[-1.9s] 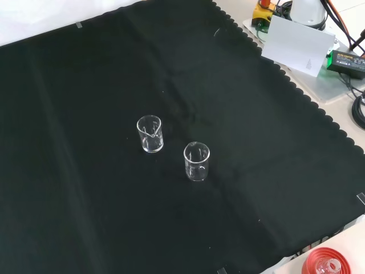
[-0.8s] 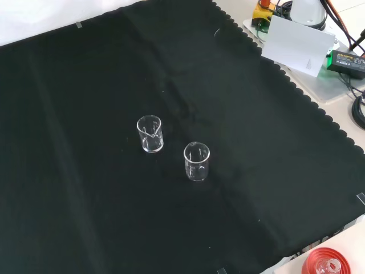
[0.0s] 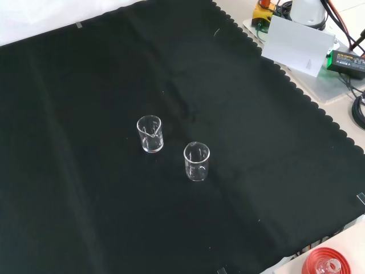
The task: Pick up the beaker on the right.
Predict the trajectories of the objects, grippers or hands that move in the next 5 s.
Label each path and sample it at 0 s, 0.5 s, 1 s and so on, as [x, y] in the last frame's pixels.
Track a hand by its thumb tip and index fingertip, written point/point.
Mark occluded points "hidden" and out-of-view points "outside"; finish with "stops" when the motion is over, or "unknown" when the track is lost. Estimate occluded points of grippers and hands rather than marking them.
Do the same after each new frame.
white five-fingered robot hand: outside outside outside [157, 39]/[123, 38] [148, 60]/[114, 61] [139, 82]/[105, 84] [143, 92]/[107, 96] [151, 99]/[111, 104] [159, 107]/[116, 112] [161, 110]/[119, 116] [164, 113]/[124, 120]

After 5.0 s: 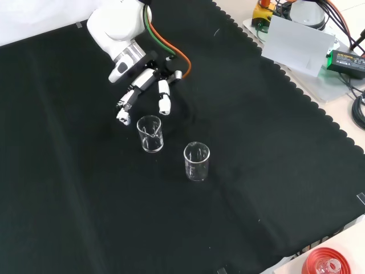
white five-fingered robot hand: [164, 113]/[124, 120] [167, 119]/[127, 127] [167, 121]/[126, 127] [167, 123]/[128, 129] [167, 125]/[129, 132] [168, 130]/[131, 137] [169, 135]/[133, 142] [169, 136]/[133, 142] [168, 136]/[133, 143] [167, 138]/[134, 146] [168, 137]/[139, 145]

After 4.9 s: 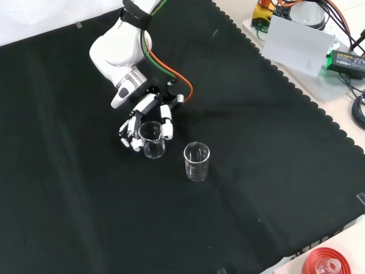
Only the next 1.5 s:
clear glass beaker: [152, 140] [154, 135] [152, 126] [155, 118]
white five-fingered robot hand: [168, 138]/[139, 146] [169, 134]/[140, 142] [168, 125]/[138, 132] [171, 117]/[141, 124]

